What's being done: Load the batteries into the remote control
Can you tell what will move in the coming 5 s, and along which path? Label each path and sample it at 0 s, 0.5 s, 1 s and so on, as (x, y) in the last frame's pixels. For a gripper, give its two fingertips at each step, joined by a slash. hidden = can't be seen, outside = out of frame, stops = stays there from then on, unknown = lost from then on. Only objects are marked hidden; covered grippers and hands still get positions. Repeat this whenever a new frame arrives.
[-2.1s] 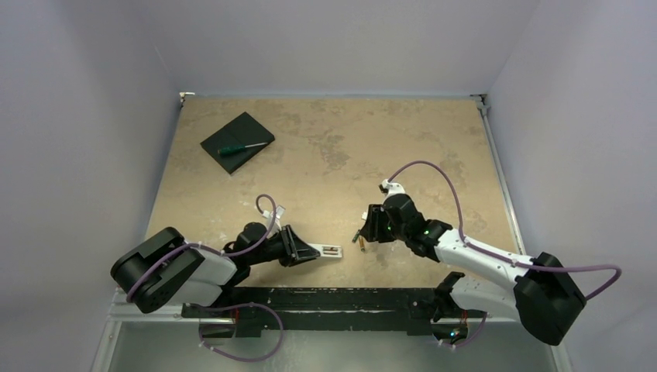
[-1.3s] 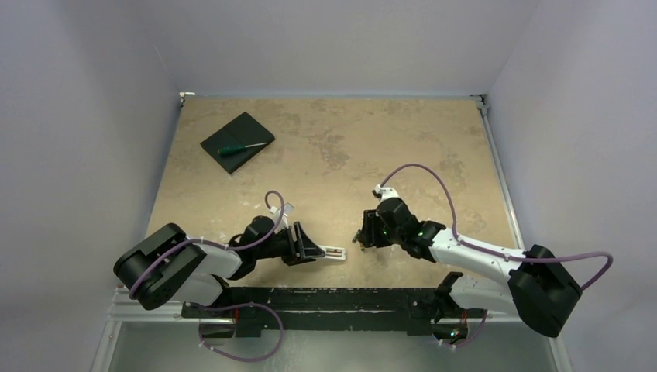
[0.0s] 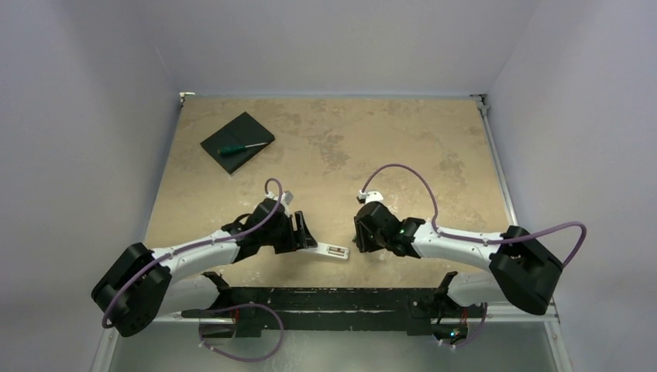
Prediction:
dark green battery: (356, 236) (355, 236) (353, 235) hidden hidden hidden hidden (383, 253) (392, 259) (404, 265) (414, 272)
robot's left gripper: (300, 247)/(315, 244) (296, 247)/(311, 244) (289, 248)/(305, 245) (286, 250)/(301, 247) stops
robot's right gripper: (357, 244)/(365, 242) (358, 246)/(365, 244) (360, 245)/(360, 245) (364, 244)/(364, 244) (353, 240)/(353, 240) (345, 238)/(345, 238) (346, 243)/(346, 243) (346, 244)/(346, 244) (346, 248)/(346, 248) (341, 249)/(341, 249) (340, 250)/(340, 250)

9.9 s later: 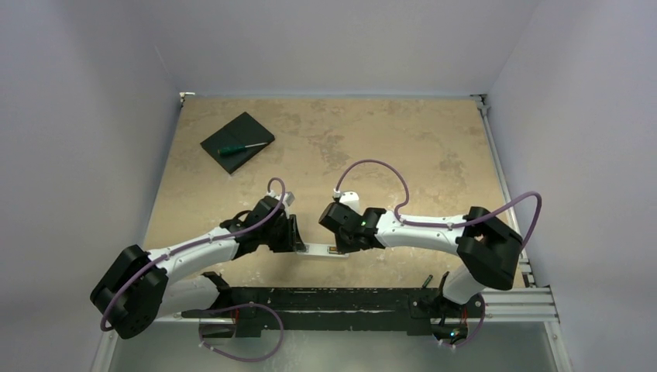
robot's left gripper: (300, 248)/(304, 248) (300, 248)/(304, 248) (299, 248)/(304, 248) (298, 249)/(305, 249) (295, 245)/(305, 245) (295, 240)/(305, 241) (299, 244)/(309, 245) (305, 246)/(314, 247) (307, 249)/(316, 251) (310, 249)/(321, 251) (354, 261)/(365, 265)
robot's right gripper: (341, 247)/(343, 247) (338, 248)/(339, 248) (337, 248)/(338, 248) (337, 247)/(338, 247) (341, 239)/(350, 238) (374, 250)/(397, 254) (397, 259)/(427, 274) (399, 263)/(427, 280) (400, 271)/(429, 286) (376, 247)/(407, 259) (392, 191)/(423, 202)

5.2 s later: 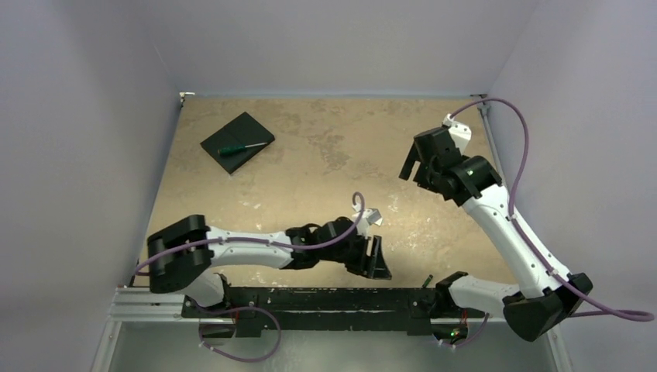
robot's left gripper: (379, 271)/(390, 275) (416, 279)/(430, 285) (418, 275)/(431, 283) (423, 274)/(436, 282) (426, 273)/(436, 279) (424, 275)/(432, 279) (423, 275)/(430, 280) (419, 275)/(425, 279) (410, 276)/(412, 277) (397, 272)/(398, 272) (366, 241)/(367, 241)
robot's right gripper: (409, 172)/(438, 183) (426, 156)/(456, 168) (427, 157)/(458, 169) (426, 162)/(457, 174) (425, 166)/(456, 177) (424, 168)/(454, 179) (422, 168)/(453, 179) (421, 169)/(452, 179) stops

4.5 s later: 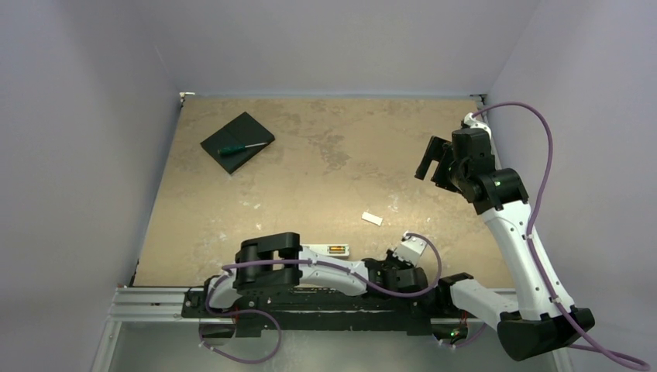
orange battery: (337, 249) hidden (337, 249) (337, 249) (337, 249) (337, 249) (337, 249) (337, 249) (336, 251) (334, 256) (324, 262)
robot's left gripper: (396, 271)/(397, 271) (364, 239)/(365, 239) (359, 229)/(360, 230) (355, 228)/(362, 230) (342, 228)/(354, 233) (319, 227)/(334, 230) (302, 259)/(315, 260) (304, 272)/(307, 272) (305, 261)/(307, 261) (299, 249)/(301, 249) (301, 241)/(303, 241)
robot's right gripper: (419, 169)/(450, 180) (417, 172)/(447, 183) (413, 184)/(443, 193) (409, 192)/(437, 200) (407, 193)/(436, 200) (396, 199)/(421, 203) (374, 215)/(380, 215) (360, 224)/(360, 224) (352, 232)/(352, 232) (344, 246)/(344, 246) (334, 263)/(334, 263)

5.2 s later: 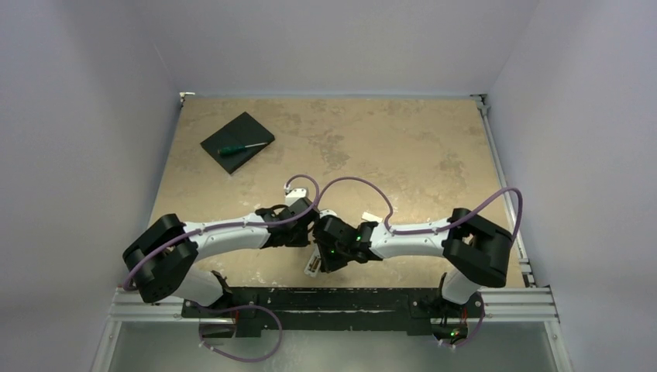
orange battery: (316, 265) hidden (305, 256) stops
dark green battery: hidden hidden hidden hidden (343, 230) (343, 230) (343, 230) (344, 230) (348, 233) (353, 236) (362, 243)
robot's left gripper: (302, 240)/(304, 240) (286, 234)/(293, 234) (277, 237)/(284, 237) (280, 243)/(289, 242) stops
robot's right gripper: (323, 269)/(323, 269) (305, 266)/(305, 266) (304, 261)/(304, 261) (312, 245)/(325, 240) (334, 218)/(351, 213) (337, 213)/(346, 209) (336, 215)/(344, 212) (340, 220)/(347, 216) (345, 225)/(352, 222) (350, 229)/(359, 225) (352, 231)/(371, 222)

